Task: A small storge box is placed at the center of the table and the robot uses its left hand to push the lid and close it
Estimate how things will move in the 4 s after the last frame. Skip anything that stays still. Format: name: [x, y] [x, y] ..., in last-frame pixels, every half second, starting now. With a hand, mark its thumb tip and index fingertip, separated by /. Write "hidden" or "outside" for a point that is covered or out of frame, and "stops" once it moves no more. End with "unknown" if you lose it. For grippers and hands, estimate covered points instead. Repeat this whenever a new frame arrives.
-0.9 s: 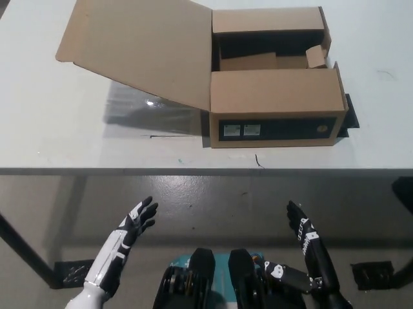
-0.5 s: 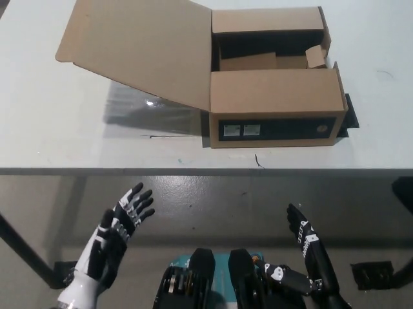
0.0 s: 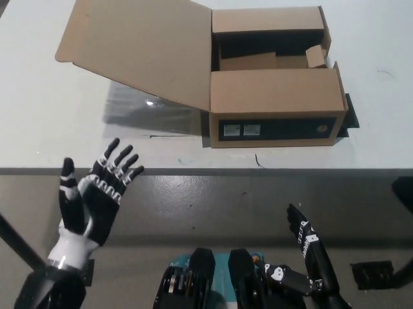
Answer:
brown cardboard box lid: [142, 46] [142, 46] [142, 46] [142, 46] [183, 31] [256, 46] [284, 56] [283, 58] [287, 57]
left robot hand: [68, 160]/[117, 140] [46, 124]/[106, 108] [53, 96]/[116, 86] [83, 63]/[134, 64] [105, 3]/[158, 14] [201, 21]/[231, 35] [260, 60]/[270, 60] [249, 143]/[259, 118] [193, 211]/[208, 175]
right robot hand: [256, 261]/[290, 205] [255, 260]/[291, 205] [254, 257]/[291, 203] [254, 256]/[290, 201] [253, 254]/[288, 197] [253, 254]/[289, 197] [254, 254]/[289, 196] [254, 252]/[289, 194] [253, 252]/[288, 192]

